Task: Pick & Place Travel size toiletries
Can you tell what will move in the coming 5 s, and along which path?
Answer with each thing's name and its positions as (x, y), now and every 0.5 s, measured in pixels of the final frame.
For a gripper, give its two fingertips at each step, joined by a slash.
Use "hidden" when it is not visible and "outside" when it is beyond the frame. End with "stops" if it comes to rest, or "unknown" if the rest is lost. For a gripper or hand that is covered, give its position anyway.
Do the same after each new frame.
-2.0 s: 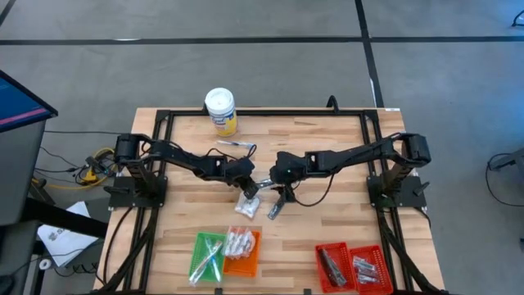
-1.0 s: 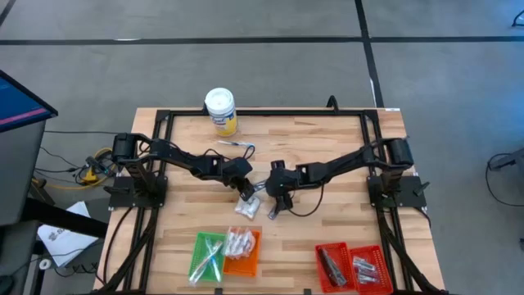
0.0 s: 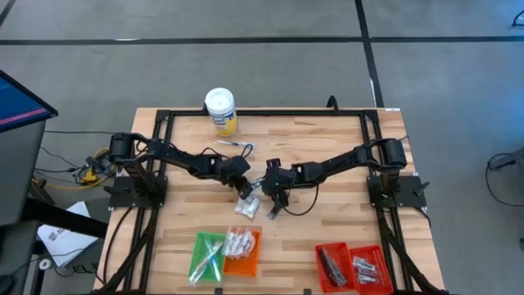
robot's right gripper: (266, 191)/(264, 178) (266, 190)/(264, 178) (265, 189)/(263, 176) (266, 188)/(264, 176) (266, 188)/(264, 176) (266, 188)/(264, 176) (266, 188)/(264, 176) (266, 188)/(264, 176) (270, 187)/(267, 175) (262, 177)/(260, 165) (265, 179)/(263, 166)

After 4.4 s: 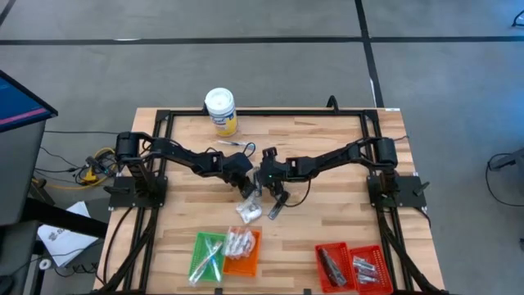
robot's right gripper: (263, 177)/(261, 165) (264, 179)/(262, 167) (266, 179)/(264, 166) (264, 184)/(268, 178) (255, 182)/(261, 180) (257, 181)/(267, 178) (258, 179)/(268, 177) (258, 178)/(268, 176) (258, 178)/(268, 176) (258, 178)/(268, 176) (255, 182)/(265, 180)

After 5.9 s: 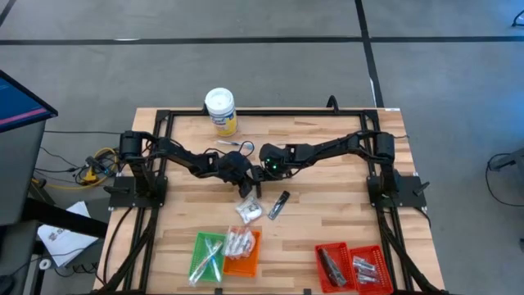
black comb in clear wrapper: (258, 183) (259, 183) (259, 183) (256, 178) (253, 172) (251, 166) (239, 155) stops
robot's left gripper: (255, 184)/(255, 184) (256, 184)/(256, 184) (256, 184)/(256, 184) (256, 184)/(256, 184) (250, 175)/(250, 175) (234, 166)/(234, 166) (235, 156)/(234, 157) (235, 154)/(234, 155) (235, 148)/(235, 150) (242, 150)/(241, 151) (242, 155)/(242, 155)
robot's right gripper: (256, 180)/(264, 180) (258, 180)/(261, 180) (258, 181)/(261, 181) (261, 182)/(261, 182) (262, 183)/(263, 183) (252, 165)/(252, 165) (242, 152)/(242, 152) (242, 153)/(242, 153) (242, 151)/(242, 151) stops

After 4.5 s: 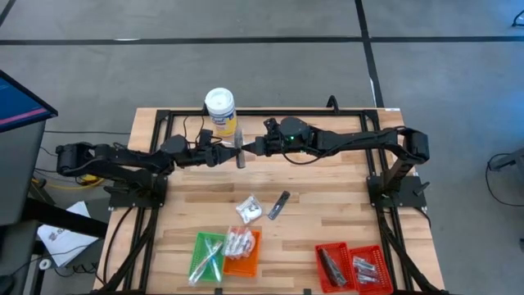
black comb in clear wrapper: (239, 148) (239, 152) (234, 155) (230, 153) (232, 154) (232, 155) (232, 155) (233, 155) (233, 155) (239, 158) (273, 169)
robot's left gripper: (242, 150)/(241, 151) (242, 155)/(242, 155) (239, 158)/(239, 158) (233, 154)/(233, 154) (235, 155)/(234, 155) (236, 156)/(235, 156) (235, 156)/(235, 156) (236, 156)/(236, 156) (236, 156)/(236, 156) (236, 158)/(236, 158) (237, 166)/(232, 167)
robot's right gripper: (242, 147)/(242, 147) (242, 148)/(242, 148) (239, 149)/(244, 150) (236, 143)/(238, 144) (232, 140)/(235, 140) (231, 143)/(236, 142) (231, 144)/(236, 142) (223, 148)/(228, 146) (224, 149)/(227, 148) (227, 151)/(227, 151) (250, 154)/(250, 154)

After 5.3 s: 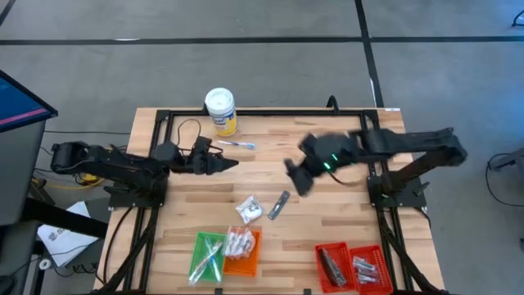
black comb in clear wrapper: (294, 175) (306, 206) (317, 236) (329, 266) stops
robot's left gripper: (239, 163)/(235, 163) (236, 173)/(235, 174) (256, 189)/(256, 191) (264, 197)/(263, 200) (263, 198)/(263, 200) (263, 198)/(263, 200) (263, 197)/(263, 199) (263, 197)/(263, 199) (263, 197)/(263, 199) (263, 196)/(263, 199) (268, 193)/(268, 195)
robot's right gripper: (285, 171)/(285, 171) (324, 230)/(324, 230) (326, 258)/(326, 258) (326, 266)/(326, 266) (325, 262)/(325, 262) (326, 261)/(326, 261) (326, 261)/(326, 261) (325, 264)/(325, 263) (323, 265)/(328, 261) (314, 252)/(319, 246) (294, 223)/(298, 218)

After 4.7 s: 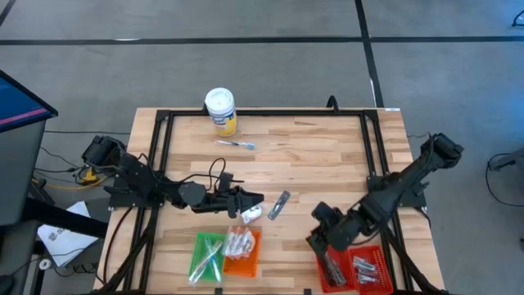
robot's left gripper: (264, 195)/(264, 198) (268, 191)/(269, 193) (263, 175)/(263, 177) (236, 150)/(237, 153) (243, 142)/(245, 151) (238, 142)/(243, 151) (248, 165)/(250, 171) (247, 190)/(249, 195) (246, 194)/(248, 200) (241, 200)/(243, 206) (243, 204)/(245, 210)
robot's right gripper: (307, 240)/(312, 234) (286, 211)/(290, 207) (278, 187)/(283, 184) (277, 179)/(282, 176) (277, 175)/(282, 172) (281, 173)/(284, 169) (281, 166)/(284, 162) (281, 166)/(284, 163) (281, 169)/(284, 165) stops

